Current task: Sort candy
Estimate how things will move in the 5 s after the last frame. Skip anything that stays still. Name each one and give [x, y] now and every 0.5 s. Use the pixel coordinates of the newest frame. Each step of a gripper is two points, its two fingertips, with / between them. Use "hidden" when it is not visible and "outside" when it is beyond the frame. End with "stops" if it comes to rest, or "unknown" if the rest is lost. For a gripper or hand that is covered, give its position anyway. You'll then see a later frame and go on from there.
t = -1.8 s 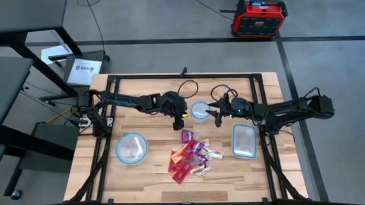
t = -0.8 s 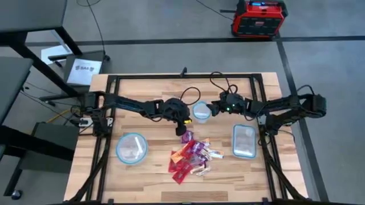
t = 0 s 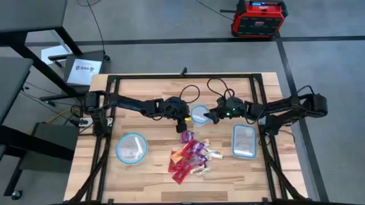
left gripper: [192, 118]/[189, 114] [190, 110]/[188, 106] [192, 105]/[189, 103] [198, 108]/[195, 105] [201, 111]/[198, 107] [202, 114]/[199, 110] [203, 116]/[200, 111] [203, 114]/[201, 110] [199, 113]/[197, 109] [195, 113]/[192, 109] [196, 112]/[192, 109]
right gripper: [204, 114]/[204, 115] [203, 121]/[204, 122] [206, 126]/[206, 134] [200, 124]/[199, 131] [198, 123]/[197, 130] [197, 123]/[197, 130] [198, 127]/[198, 134] [198, 132]/[199, 139] [197, 132]/[199, 139] stops

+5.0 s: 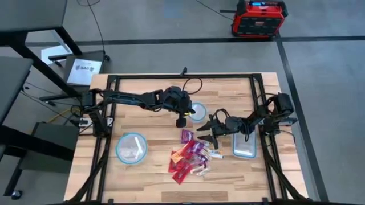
small round lid with blue rim: [197, 111] [197, 111] [196, 111] [196, 110] [195, 110] [194, 110] [192, 110] [187, 112] [182, 113] [184, 113] [185, 113]
small clear plastic cup: [197, 113] [197, 113] [196, 112] [196, 112] [195, 112] [194, 112] [192, 112] [187, 114] [182, 116] [184, 115] [185, 115]
left gripper: [196, 112]/[192, 109] [196, 112]/[192, 109] [196, 112]/[192, 108] [196, 111]/[192, 108] [194, 113]/[191, 109] [192, 116]/[190, 111] [190, 118]/[188, 113] [185, 121]/[183, 115] [180, 124]/[177, 117] [181, 115]/[178, 108] [182, 110]/[179, 105]
right gripper: [196, 130]/[197, 137] [193, 132]/[193, 138] [192, 131]/[192, 138] [191, 130]/[192, 138] [192, 127]/[192, 135] [193, 123]/[192, 131] [194, 120]/[192, 127] [195, 115]/[193, 123] [196, 110]/[195, 118] [194, 117]/[193, 125] [194, 122]/[194, 130]

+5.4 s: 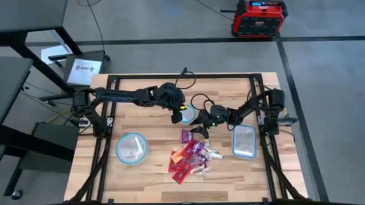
small round lid with blue rim: [186, 113] [189, 112] [189, 116] [189, 127] [191, 122] [192, 121] [195, 119] [197, 115] stops
small clear plastic cup: [186, 114] [189, 114] [192, 119] [196, 128] [195, 127] [194, 128] [195, 125] [197, 119] stops
left gripper: [187, 108]/[184, 103] [192, 110]/[188, 105] [192, 111]/[189, 107] [188, 116]/[187, 112] [188, 116]/[187, 112] [191, 118]/[189, 114] [195, 122]/[193, 117] [196, 121]/[193, 116] [195, 119]/[193, 115] [193, 116]/[191, 112] [191, 123]/[189, 118]
right gripper: [189, 124]/[189, 131] [188, 123]/[188, 129] [188, 122]/[189, 128] [193, 123]/[194, 129] [202, 123]/[202, 130] [203, 128]/[202, 134] [202, 126]/[200, 132] [202, 125]/[199, 130] [203, 125]/[200, 131] stops

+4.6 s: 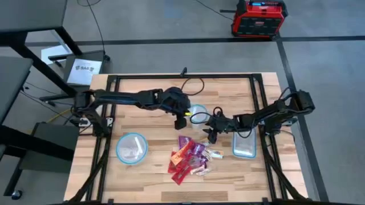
left gripper: [192, 114]/[189, 110] [191, 125]/[189, 120] [188, 118]/[186, 113] [186, 110]/[184, 106] [190, 116]/[187, 112] [192, 113]/[189, 110] [193, 113]/[191, 109] [199, 115]/[197, 111] [201, 115]/[198, 111] [202, 116]/[199, 112] [205, 118]/[201, 114]
right gripper: [205, 124]/[202, 130] [205, 124]/[202, 130] [205, 124]/[203, 130] [205, 124]/[203, 130] [207, 117]/[205, 123] [204, 122]/[202, 128] [203, 125]/[202, 131] [205, 124]/[204, 130] [203, 125]/[201, 132] [198, 125]/[197, 130] [198, 128]/[198, 133]

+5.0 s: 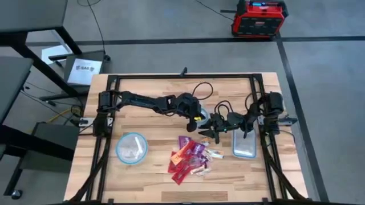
small round lid with blue rim: [200, 116] [198, 117] [189, 114] [184, 113] [185, 114] [185, 113] [184, 113] [184, 113] [185, 112] stops
small clear plastic cup: [200, 118] [198, 118] [189, 116] [182, 114] [182, 114] [184, 115] [184, 116] [184, 115] [185, 115] stops
left gripper: [205, 118]/[201, 114] [205, 118]/[201, 114] [202, 117]/[199, 113] [199, 115]/[197, 111] [195, 113]/[192, 110] [188, 118]/[185, 114] [183, 129]/[181, 124] [180, 131]/[178, 125] [179, 125]/[176, 120] [178, 117]/[175, 114] [180, 109]/[176, 106]
right gripper: [198, 128]/[198, 133] [196, 129]/[196, 134] [197, 130]/[198, 136] [197, 130]/[199, 136] [194, 127]/[195, 133] [196, 119]/[196, 128] [207, 107]/[205, 115] [197, 105]/[195, 113] [197, 109]/[195, 117] [200, 115]/[199, 123] [202, 120]/[202, 127]

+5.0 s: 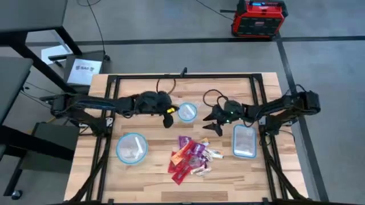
small round lid with blue rim: [187, 112] [189, 111] [190, 110] [190, 110] [190, 111] [190, 112] [191, 113] [193, 110] [209, 92] [213, 93] [212, 97]
left gripper: [179, 109]/[176, 106] [189, 112]/[185, 107] [195, 113]/[191, 108] [195, 112]/[191, 108] [194, 114]/[190, 107] [193, 116]/[190, 107] [192, 117]/[190, 106] [192, 117]/[190, 106] [185, 111]/[181, 99] [182, 110]/[178, 97] [181, 110]/[178, 97]
right gripper: [202, 120]/[202, 127] [197, 121]/[197, 127] [192, 122]/[193, 128] [191, 123]/[194, 129] [192, 121]/[195, 127] [194, 119]/[196, 125] [194, 117]/[196, 123] [193, 114]/[194, 116] [207, 90]/[208, 92] [213, 86]/[214, 89] [211, 92]/[212, 95]

